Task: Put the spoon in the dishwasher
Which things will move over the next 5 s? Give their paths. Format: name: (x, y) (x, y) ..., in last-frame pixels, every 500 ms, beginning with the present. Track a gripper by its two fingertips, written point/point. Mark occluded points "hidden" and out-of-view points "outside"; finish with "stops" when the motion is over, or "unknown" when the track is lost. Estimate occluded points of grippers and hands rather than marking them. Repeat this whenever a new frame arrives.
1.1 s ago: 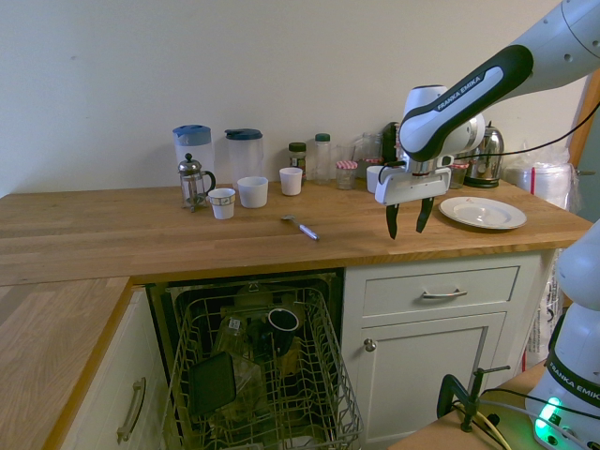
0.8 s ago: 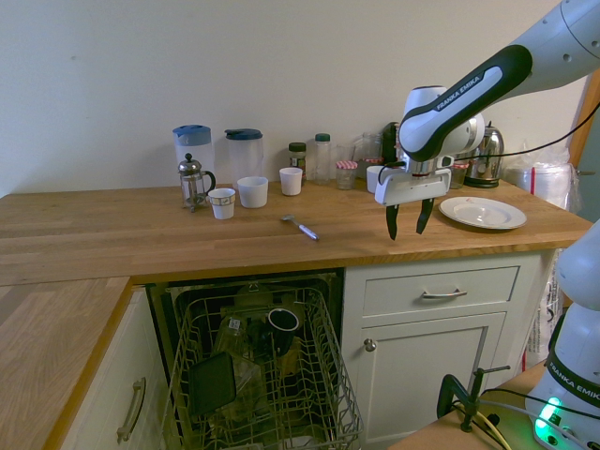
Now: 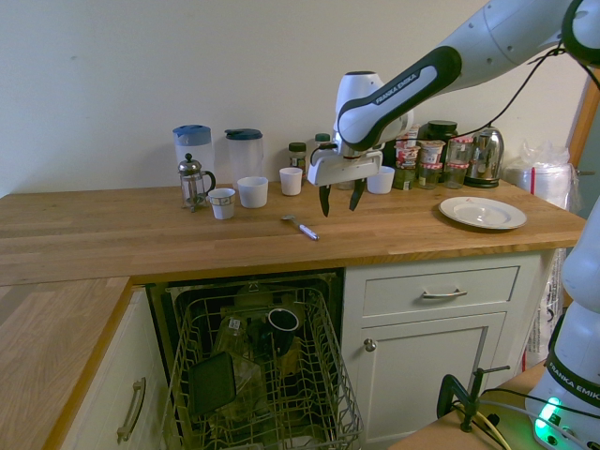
metal spoon with white handle: (300, 227) (300, 227) (300, 227) (300, 227) (300, 227) (304, 220) (309, 213) (309, 224) (307, 247) (304, 270) (311, 319)
robot gripper: (326, 217)/(352, 211) (297, 223)/(322, 217) (285, 228)/(309, 222) (284, 229)/(308, 223) (292, 228)/(304, 226) (298, 222)/(307, 220) (305, 215)/(310, 213) (306, 226)/(310, 224) (304, 248)/(309, 247) (302, 269)/(307, 269) (309, 317)/(314, 317)

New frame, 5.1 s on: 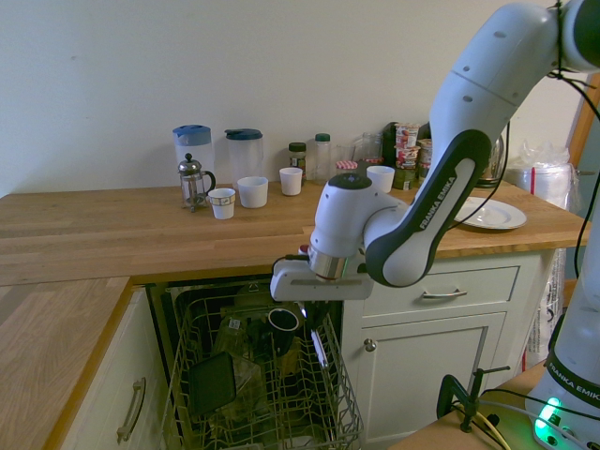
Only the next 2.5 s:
metal spoon with white handle: (313, 334) (306, 367) (301, 382) (298, 396) (292, 414) (292, 414)
robot gripper: (311, 331)/(316, 331) (303, 364)/(308, 364) (299, 379)/(304, 379) (294, 387)/(306, 387) (283, 383)/(316, 382) (281, 371)/(309, 371)

